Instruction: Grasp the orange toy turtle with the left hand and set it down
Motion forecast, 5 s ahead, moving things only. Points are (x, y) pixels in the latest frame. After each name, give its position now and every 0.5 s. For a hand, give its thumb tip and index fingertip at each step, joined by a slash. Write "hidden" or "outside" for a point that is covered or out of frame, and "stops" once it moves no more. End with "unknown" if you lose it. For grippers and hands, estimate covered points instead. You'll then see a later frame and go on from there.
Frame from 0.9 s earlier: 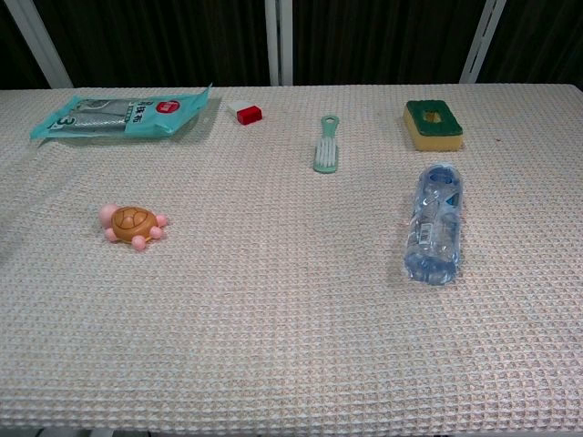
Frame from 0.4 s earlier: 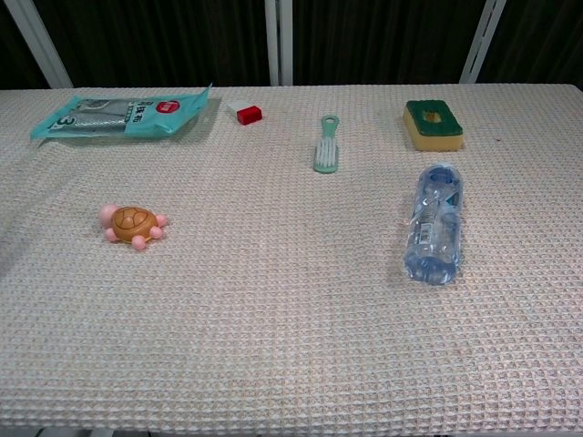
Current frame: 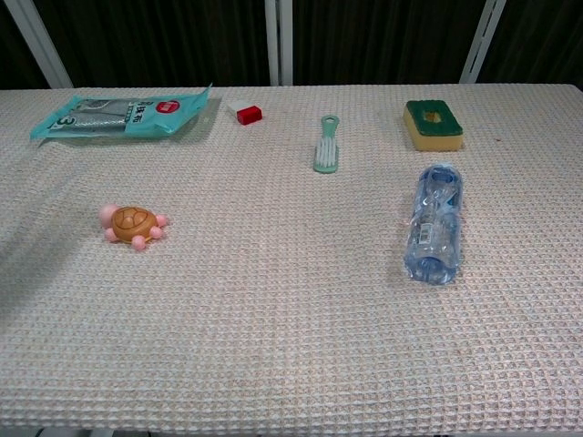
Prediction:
orange toy turtle: (133, 225) (133, 225) (133, 225) (134, 223) (124, 225) (122, 226) (119, 227) (119, 228) (116, 229) stops
left robot hand: outside (96, 231)/(136, 157) (110, 242)/(149, 176) (125, 238)/(152, 202) (127, 233)/(143, 215) (128, 233)/(141, 215) (115, 240)/(136, 212) (116, 237)/(132, 214) (121, 234)/(125, 216) (114, 239)/(140, 197) (112, 248)/(141, 205)

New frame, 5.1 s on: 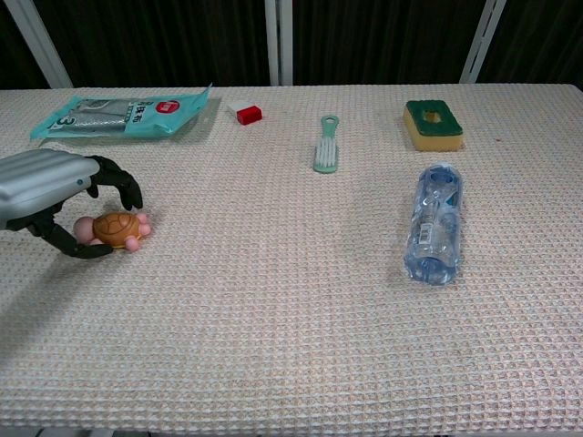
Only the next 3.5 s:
left robot hand: (112, 249)/(140, 208) (119, 244)/(120, 218) (115, 250)/(130, 213) (110, 249)/(138, 208) (119, 238)/(129, 216) (126, 236)/(125, 220) (117, 233)/(131, 189) (102, 231)/(142, 144)

